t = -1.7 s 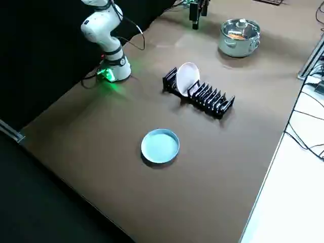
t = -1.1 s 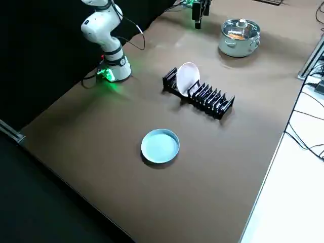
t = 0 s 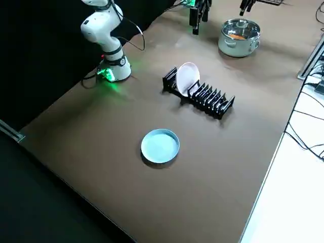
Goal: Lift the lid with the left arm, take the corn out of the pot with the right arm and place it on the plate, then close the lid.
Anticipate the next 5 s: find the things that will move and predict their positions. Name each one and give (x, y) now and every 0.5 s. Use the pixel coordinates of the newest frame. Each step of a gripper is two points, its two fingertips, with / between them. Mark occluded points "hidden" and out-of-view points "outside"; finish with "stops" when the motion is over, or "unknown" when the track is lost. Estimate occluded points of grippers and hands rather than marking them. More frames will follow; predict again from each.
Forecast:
glass pot lid with knob: (241, 29) (241, 29) (241, 29) (241, 29) (241, 29) (241, 28) (245, 23) (258, 7) hidden hidden hidden
left gripper: (195, 34)/(205, 21) (196, 34)/(205, 21) (196, 33)/(205, 20) (203, 30)/(210, 18) (212, 26)/(218, 15) (218, 23)/(224, 13) (223, 21)/(229, 11) (232, 20)/(237, 9) (235, 23)/(240, 14) (233, 32)/(239, 24) (232, 39)/(237, 32)
right gripper: (241, 15)/(249, 11) (241, 20)/(247, 16) (240, 26)/(246, 21) (240, 26)/(245, 22) (240, 26)/(245, 22) (240, 25)/(245, 21) (244, 19)/(249, 15) (257, 3)/(262, 0) outside outside outside

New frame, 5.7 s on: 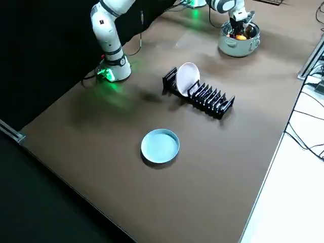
glass pot lid with knob: hidden hidden hidden hidden (246, 15) (244, 19) (241, 25) (240, 28) stops
orange corn cob: (237, 38) (241, 28) (246, 18) (234, 40) (222, 61) (202, 89) (176, 122) (163, 141) (163, 144) stops
left gripper: (234, 42)/(237, 36) (237, 32)/(241, 26) (240, 22)/(244, 16) (229, 44)/(234, 37) (219, 67)/(224, 58) (200, 96)/(204, 87) (175, 131)/(177, 121) (163, 149)/(163, 140) (165, 151)/(164, 141) (172, 139)/(171, 129) (189, 103)/(191, 92)
right gripper: outside outside outside outside (245, 12)/(249, 8) (243, 15)/(248, 12) (240, 22)/(245, 18) (239, 25)/(244, 21) (240, 25)/(245, 22) (240, 25)/(245, 22) outside

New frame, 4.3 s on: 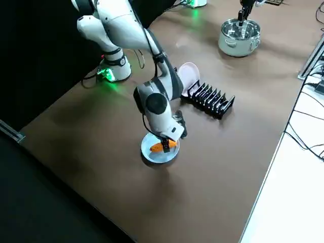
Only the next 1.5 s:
left gripper: (167, 151)/(165, 142) (183, 115)/(184, 104) (200, 78)/(204, 67) (215, 45)/(223, 32)

